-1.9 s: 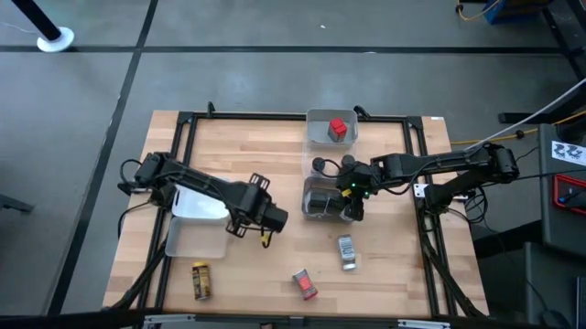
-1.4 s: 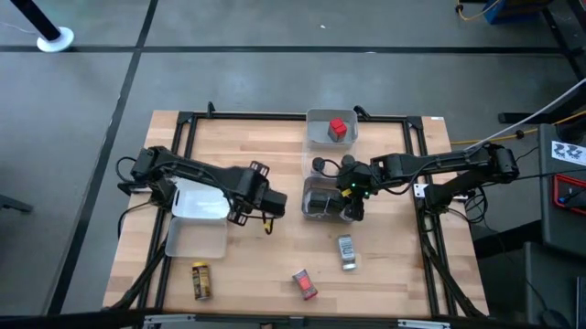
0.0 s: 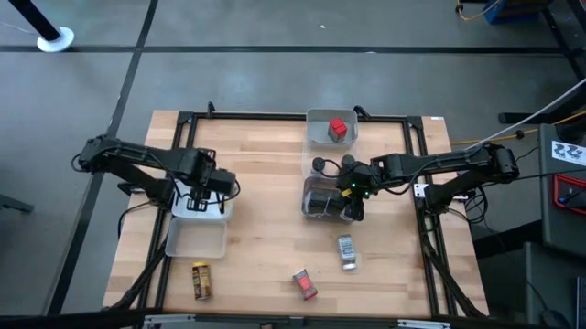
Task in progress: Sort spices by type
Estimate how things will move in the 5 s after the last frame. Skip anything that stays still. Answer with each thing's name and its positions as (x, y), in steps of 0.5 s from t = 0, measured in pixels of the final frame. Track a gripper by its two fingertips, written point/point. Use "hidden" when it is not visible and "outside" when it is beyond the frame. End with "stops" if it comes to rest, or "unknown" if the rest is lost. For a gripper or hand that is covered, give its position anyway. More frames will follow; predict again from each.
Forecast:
robot's left gripper: (209, 175)/(207, 187) (198, 175)/(196, 186) (190, 183)/(188, 194) (195, 185)/(193, 196) (206, 186)/(203, 197) (208, 186)/(205, 197) (210, 185)/(208, 197) (213, 185)/(212, 197) (213, 185)/(211, 197) (213, 185)/(212, 197) (210, 193)/(212, 204)
robot's right gripper: (342, 204)/(345, 191) (334, 203)/(337, 190) (323, 200)/(325, 188) (323, 200)/(325, 188) (323, 200)/(325, 188) (319, 199)/(321, 186) (299, 201)/(301, 189) (281, 203)/(282, 191) (265, 210)/(265, 198) (250, 215)/(250, 202) (246, 213)/(248, 200)

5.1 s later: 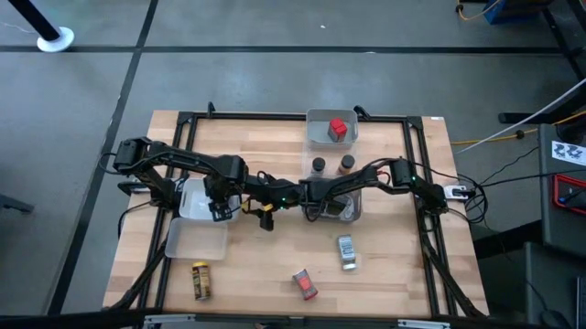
robot's left gripper: (209, 194)/(212, 205) (212, 193)/(214, 205) (213, 193)/(215, 205) (204, 193)/(206, 205) (202, 191)/(205, 203) (203, 189)/(205, 200) (204, 189)/(207, 201) (202, 186)/(206, 200) (201, 190)/(206, 204) (202, 194)/(209, 207) (240, 195)/(243, 210)
robot's right gripper: (246, 212)/(248, 199) (246, 212)/(248, 199) (246, 212)/(248, 200) (246, 212)/(248, 200) (246, 212)/(248, 200) (247, 212)/(249, 200) (247, 212)/(249, 200) (247, 212)/(249, 200) (249, 214)/(251, 202) (252, 215)/(253, 202) (272, 239)/(273, 225)

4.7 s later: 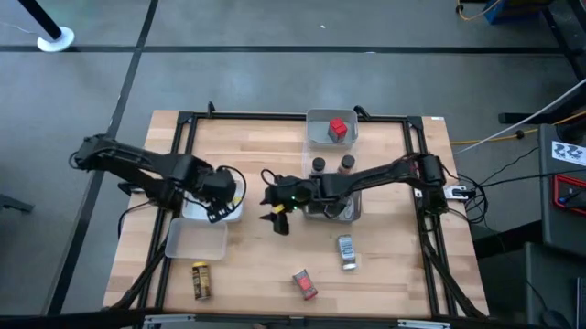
robot's left gripper: (217, 191)/(223, 205) (253, 208)/(253, 225) (254, 214)/(254, 231) stops
robot's right gripper: (259, 219)/(260, 206) (280, 265)/(283, 249) (315, 307)/(319, 290) (318, 317)/(323, 301) (314, 308)/(319, 293) (306, 296)/(312, 282) (299, 291)/(306, 278) (298, 288)/(306, 275) stops

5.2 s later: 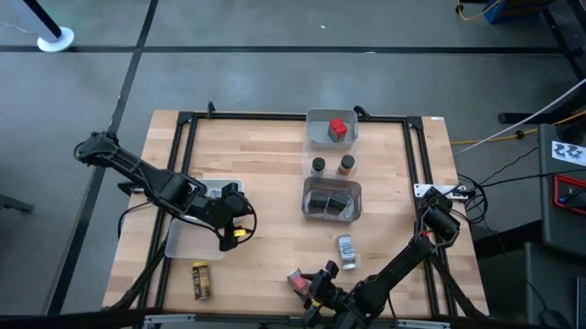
robot's left gripper: (254, 214)/(254, 231) (254, 214)/(254, 231) (254, 214)/(254, 231) (259, 220)/(259, 237) (288, 260)/(283, 278) (292, 274)/(286, 292) (291, 274)/(286, 291) (287, 274)/(284, 289) (287, 275)/(283, 289) (289, 274)/(287, 287) (302, 273)/(299, 288)
robot's right gripper: (294, 289)/(301, 275) (297, 289)/(305, 276) (297, 287)/(305, 275) (303, 288)/(310, 277) (302, 296)/(307, 285) (297, 293)/(302, 282) (290, 295)/(295, 283) (287, 293)/(291, 281) (285, 297)/(291, 281) (305, 284)/(310, 266) (323, 306)/(329, 286)

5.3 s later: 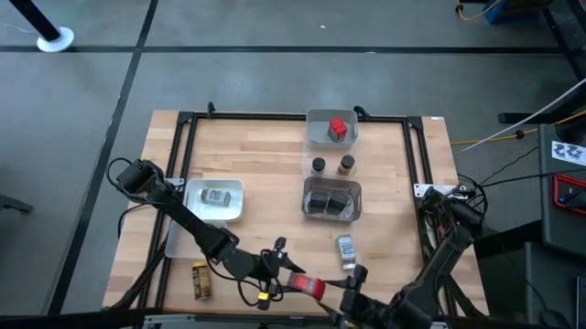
red-capped spice jar: (307, 285) (304, 286) (302, 290) (300, 292) (299, 292) (301, 289) (303, 288) (303, 279) (302, 261) hidden (320, 125)
robot's left gripper: (305, 275)/(301, 290) (304, 277)/(300, 292) (303, 279)/(299, 294) (302, 279)/(298, 294) (301, 280)/(297, 295) (303, 278)/(300, 293) (302, 278)/(299, 294) (301, 279)/(295, 298) (288, 248)/(283, 266) (282, 219)/(279, 237) (277, 194)/(276, 212)
robot's right gripper: (317, 300)/(324, 280) (309, 294)/(316, 275) (310, 301)/(316, 282) (305, 303)/(311, 284) (302, 306)/(306, 287) (297, 299)/(303, 280) (302, 303)/(305, 288) (303, 294)/(306, 280) (315, 251)/(318, 238) (319, 198)/(322, 185) (330, 147)/(333, 136)

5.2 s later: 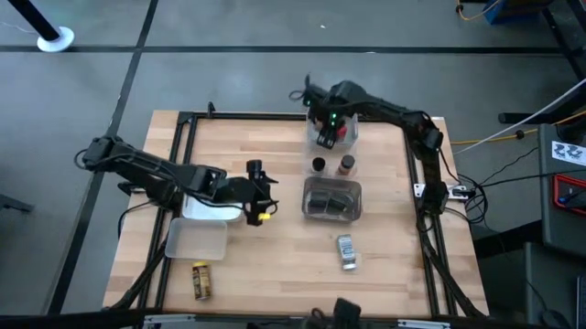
robot's left gripper: (279, 183)/(279, 200) (282, 171)/(285, 187) (282, 175)/(284, 190) (281, 175)/(283, 191) (281, 175)/(283, 191) (281, 175)/(283, 191) (281, 175)/(283, 191) (277, 177)/(279, 192) (249, 186)/(250, 201) (244, 199)/(243, 212) (241, 208)/(238, 222)
robot's right gripper: (329, 137)/(334, 126) (324, 134)/(328, 124) (324, 139)/(329, 129) (323, 138)/(328, 127) (323, 138)/(329, 127) (322, 137)/(328, 126) (320, 129)/(327, 118) (321, 153)/(327, 140) (321, 199)/(329, 184) (327, 255)/(339, 243) (343, 260)/(358, 252)

